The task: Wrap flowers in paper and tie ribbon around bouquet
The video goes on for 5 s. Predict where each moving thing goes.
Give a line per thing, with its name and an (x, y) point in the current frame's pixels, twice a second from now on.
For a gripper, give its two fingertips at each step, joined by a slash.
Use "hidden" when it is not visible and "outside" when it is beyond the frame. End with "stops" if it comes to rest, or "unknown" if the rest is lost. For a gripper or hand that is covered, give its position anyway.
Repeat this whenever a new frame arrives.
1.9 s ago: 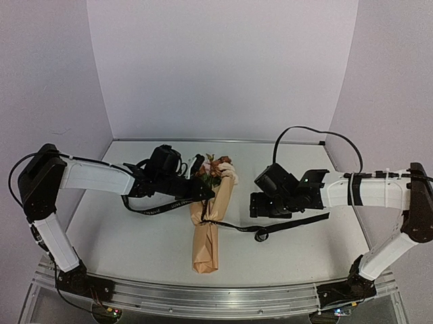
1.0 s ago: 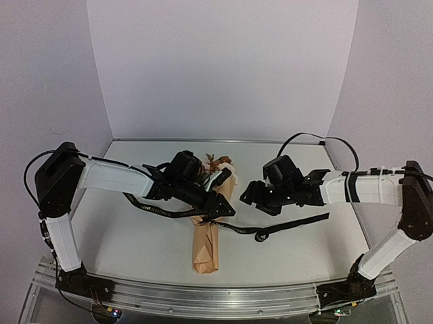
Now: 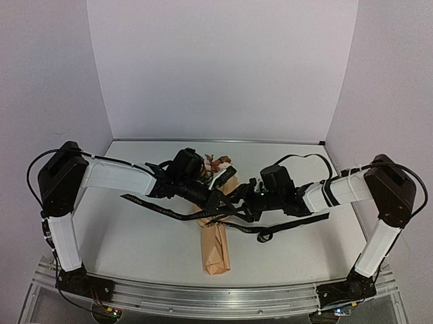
left gripper: (235, 214)/(236, 211) (230, 216)/(232, 212) (226, 209)/(228, 206) (219, 211)/(222, 207) (218, 215)/(224, 210) (218, 220)/(229, 213) (219, 222)/(231, 214) (214, 223)/(225, 215) (214, 221)/(223, 212) stops
right gripper: (235, 214)/(227, 198) (233, 212)/(229, 206) (236, 210)/(234, 207) (237, 205)/(234, 201) (238, 201)/(235, 198) (240, 199)/(237, 195) (243, 197)/(240, 193) (248, 201)/(241, 194) (275, 217)/(267, 209) (295, 227)/(287, 219) (298, 220)/(290, 212)

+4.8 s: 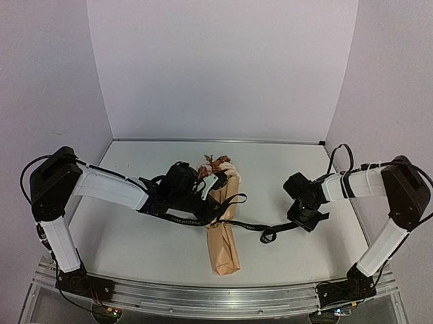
black printed ribbon: (229, 222) (229, 221) (223, 210) (221, 207) (219, 210) (215, 212) (212, 215) (208, 217) (206, 221) stops
left gripper: (214, 219)/(222, 211) (214, 219)/(222, 211) (213, 218)/(221, 209) (215, 218)/(223, 208) (219, 218)/(227, 210) (211, 212)/(216, 206) (184, 176)/(185, 173) (183, 153)/(184, 149) (195, 191)/(199, 187) (191, 228)/(198, 222) (190, 235)/(200, 227)
right gripper: (299, 227)/(290, 218) (298, 212)/(291, 206) (250, 158)/(246, 152) (231, 145)/(227, 140) (228, 159)/(225, 156) (215, 177)/(212, 173) (199, 194)/(195, 190) (196, 214)/(191, 208) (222, 223)/(217, 215) (252, 220)/(249, 210) (252, 219)/(248, 210)

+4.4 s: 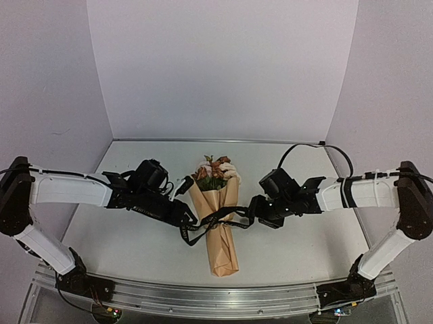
left gripper: (191, 227)/(198, 221) (191, 234)/(199, 226) (190, 241)/(201, 231) (189, 242)/(202, 232) (189, 242)/(201, 232) (187, 242)/(197, 230) (175, 241)/(189, 228) (197, 237)/(200, 232) (239, 220)/(241, 217) (239, 221)/(242, 218) (221, 209)/(223, 203)
right gripper: (252, 220)/(249, 210) (252, 219)/(248, 210) (251, 218)/(247, 210) (251, 218)/(247, 211) (248, 216)/(245, 210) (249, 212)/(246, 207) (236, 190)/(234, 186) (221, 186)/(218, 182) (221, 187)/(218, 184) (222, 188)/(219, 185) (216, 186)/(213, 183)

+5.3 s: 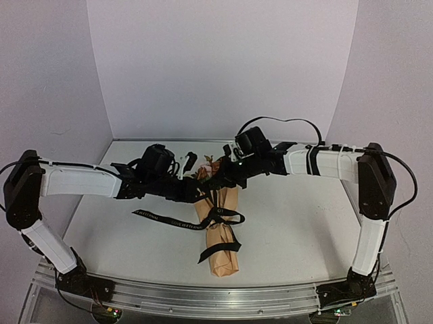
left gripper: (206, 198)/(206, 189) (211, 199)/(211, 193) (208, 195)/(208, 191) (208, 195)/(208, 190) (207, 194)/(207, 190) (204, 196)/(204, 192) (198, 201)/(199, 196) stops
right gripper: (211, 187)/(208, 184) (210, 189)/(207, 185) (220, 192)/(216, 182) (223, 222)/(216, 211) (225, 226)/(219, 214) (233, 226)/(227, 212) (244, 226)/(237, 211) (234, 236)/(228, 221) (224, 246)/(220, 231) (230, 251)/(225, 236) (241, 260)/(236, 245)

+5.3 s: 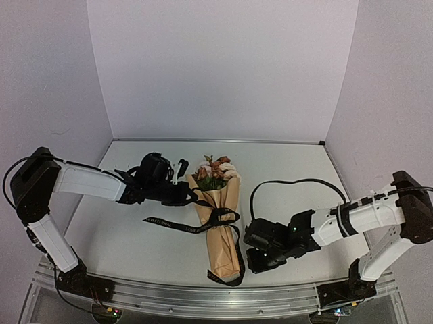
left gripper: (196, 200)/(197, 196) (197, 201)/(197, 197) (196, 201)/(197, 197) (192, 203)/(193, 199) (189, 215)/(190, 212) (201, 201)/(202, 197) (214, 187)/(215, 182) (223, 211)/(227, 206) (217, 221)/(227, 214) (215, 223)/(227, 216) (214, 225)/(226, 216)
right gripper: (254, 271)/(248, 254) (245, 253)/(240, 239) (239, 238)/(236, 225) (243, 234)/(242, 223) (245, 234)/(244, 222) (242, 236)/(241, 224) (238, 238)/(237, 226) (238, 240)/(237, 229) (235, 236)/(233, 226) (234, 234)/(231, 226) (232, 232)/(230, 225)

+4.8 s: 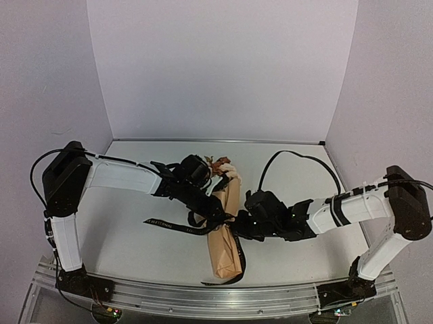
left gripper: (214, 225)/(227, 217) (214, 225)/(225, 216) (214, 217)/(225, 211) (216, 218)/(226, 212) (215, 222)/(224, 217) (213, 222)/(222, 216) (211, 214)/(218, 208) (209, 204)/(214, 200) (208, 200)/(212, 196) (211, 206)/(219, 202) (212, 211)/(221, 206)
right gripper: (233, 232)/(230, 225) (232, 232)/(229, 225) (231, 228)/(229, 221) (225, 222)/(224, 215) (223, 220)/(222, 214) (221, 216)/(221, 210) stops

